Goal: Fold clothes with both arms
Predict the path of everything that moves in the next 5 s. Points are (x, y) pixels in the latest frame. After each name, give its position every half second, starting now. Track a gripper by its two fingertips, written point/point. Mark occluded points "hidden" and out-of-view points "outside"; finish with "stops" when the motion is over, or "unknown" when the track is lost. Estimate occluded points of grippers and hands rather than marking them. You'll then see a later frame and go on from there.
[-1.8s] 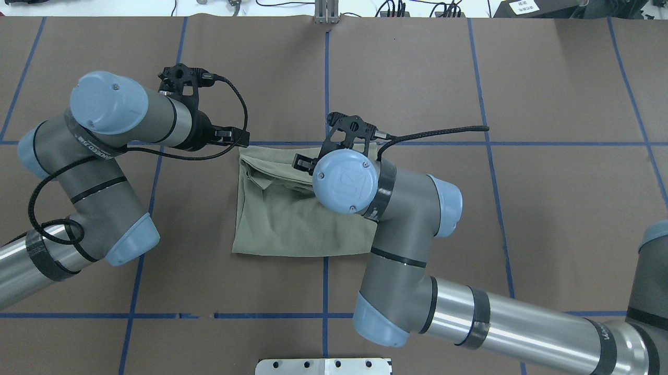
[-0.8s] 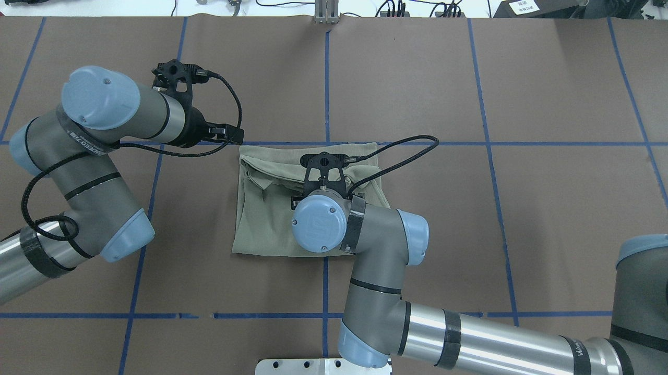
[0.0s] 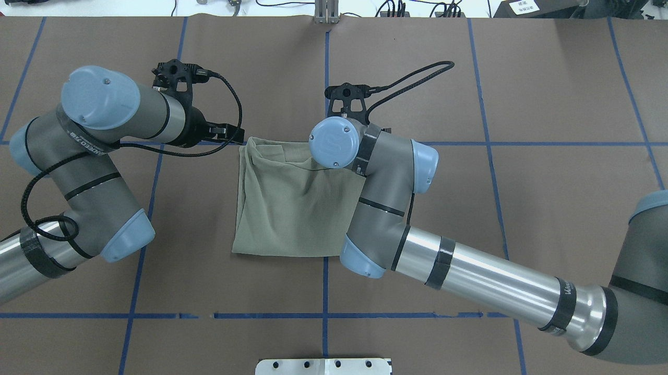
robot's left gripper: (204, 136)/(241, 139) (206, 140)/(243, 144) (226, 169)/(262, 175) (232, 177)/(267, 185) (223, 130)/(259, 134) (211, 106)/(247, 110) (204, 106)/(240, 112) (200, 109)/(236, 114) stops
robot's right gripper: (341, 133)/(377, 132) (346, 112)/(383, 109) (344, 111)/(381, 108) (344, 111)/(382, 109) (347, 114)/(384, 111) (336, 122)/(373, 121) (325, 148)/(355, 151) (341, 144)/(364, 145) (350, 143)/(351, 143) (352, 136)/(352, 136) (379, 134)/(379, 134)

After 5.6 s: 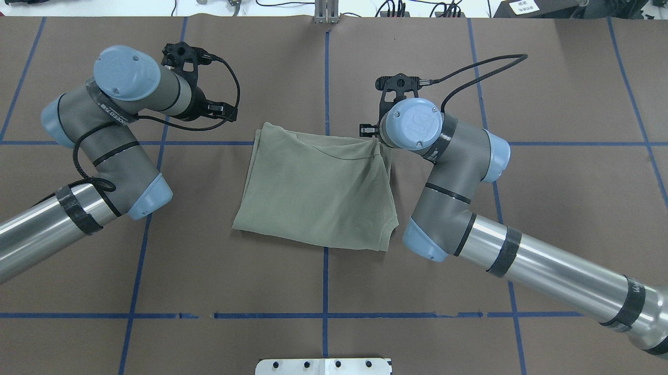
robot's left gripper: (196, 111)/(231, 117) (156, 105)/(192, 115) (13, 80)/(51, 101) outside outside outside stops
robot's right gripper: (380, 132)/(393, 132) (423, 97)/(461, 93) (571, 73)/(611, 60) outside outside outside stops

